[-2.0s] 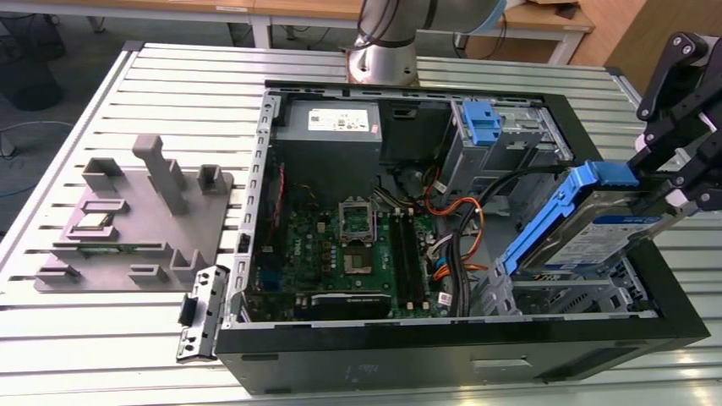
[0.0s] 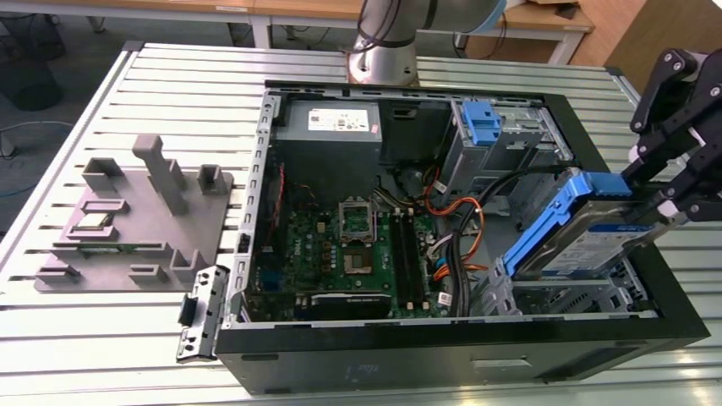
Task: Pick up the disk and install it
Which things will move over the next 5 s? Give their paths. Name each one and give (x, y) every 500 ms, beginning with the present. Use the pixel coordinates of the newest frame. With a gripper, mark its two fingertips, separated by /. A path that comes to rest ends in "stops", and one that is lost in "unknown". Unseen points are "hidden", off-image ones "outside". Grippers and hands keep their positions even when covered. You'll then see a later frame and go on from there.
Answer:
hard disk in blue caddy: (581, 236) (577, 240) (573, 244) (569, 249) (566, 253) (563, 256) (562, 257) (558, 262) (544, 280) stops
gripper: (620, 188)/(635, 214) (614, 195)/(627, 221) (608, 202)/(621, 227) (602, 208)/(614, 234) (596, 214)/(608, 239) (591, 220)/(602, 245) (588, 223)/(599, 248) (588, 222)/(599, 248) (587, 219)/(601, 251) (582, 220)/(596, 252) (572, 219)/(585, 249)

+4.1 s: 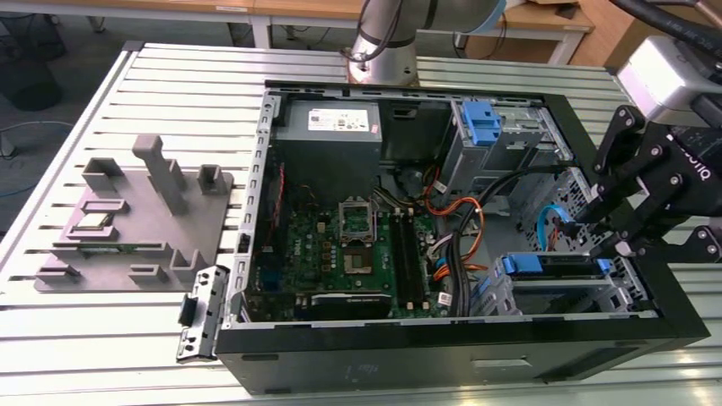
gripper: (587, 219)/(601, 251) (580, 220)/(594, 252) (571, 218)/(584, 249) (564, 216)/(577, 246) (563, 217)/(575, 246) (560, 219)/(573, 248) (560, 219)/(573, 249) (561, 218)/(574, 247) stops

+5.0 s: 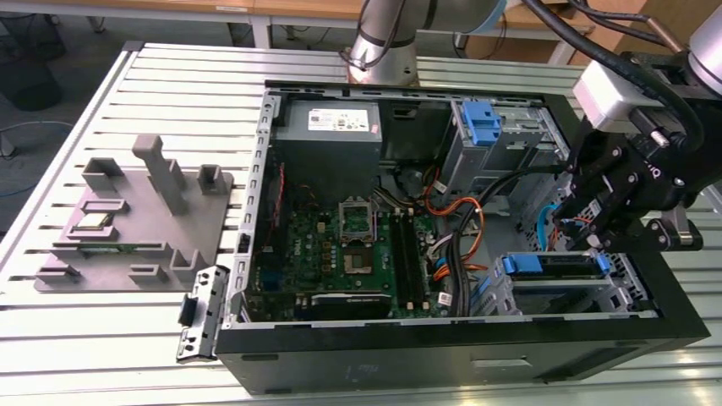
gripper: (564, 215)/(577, 244) (565, 213)/(578, 243) (565, 213)/(578, 243) (565, 213)/(578, 243) (564, 211)/(577, 240) (562, 207)/(574, 236) (558, 204)/(570, 232) (555, 201)/(567, 229) (555, 196)/(567, 223) stops

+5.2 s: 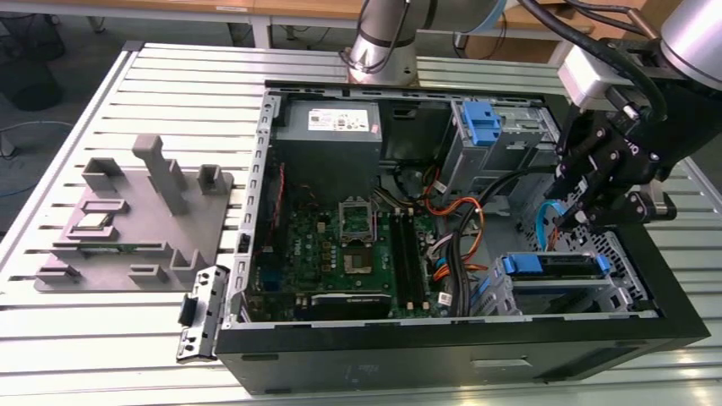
gripper: (555, 196)/(566, 222) (555, 196)/(566, 223) (559, 196)/(570, 223) (559, 196)/(571, 223) (561, 193)/(573, 220) (563, 192)/(575, 219) (565, 192)/(577, 219) stops

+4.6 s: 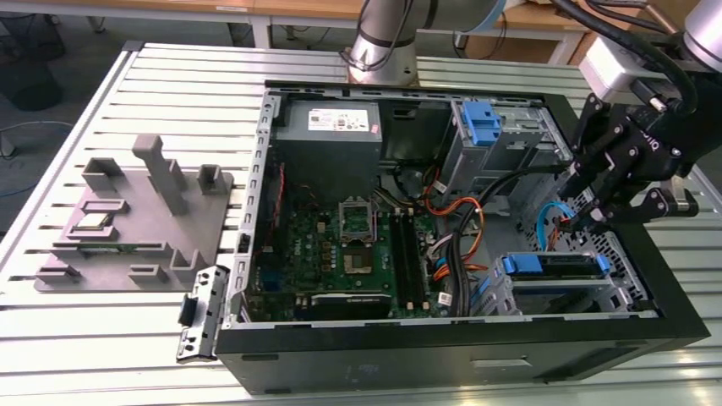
gripper: (568, 194)/(581, 220) (571, 194)/(583, 220) (571, 194)/(583, 221) (567, 195)/(579, 222) (565, 196)/(577, 223) (564, 200)/(576, 227) (564, 202)/(576, 228) (564, 202)/(576, 228) (566, 207)/(573, 224) stops

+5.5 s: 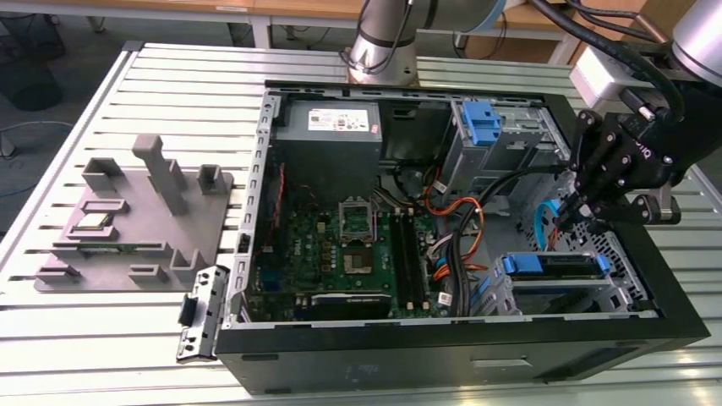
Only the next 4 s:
gripper: (569, 214)/(570, 217) (569, 214)/(570, 217) (569, 214)/(570, 217) (566, 209)/(573, 222) (566, 212)/(572, 226) (567, 217)/(573, 231) stops

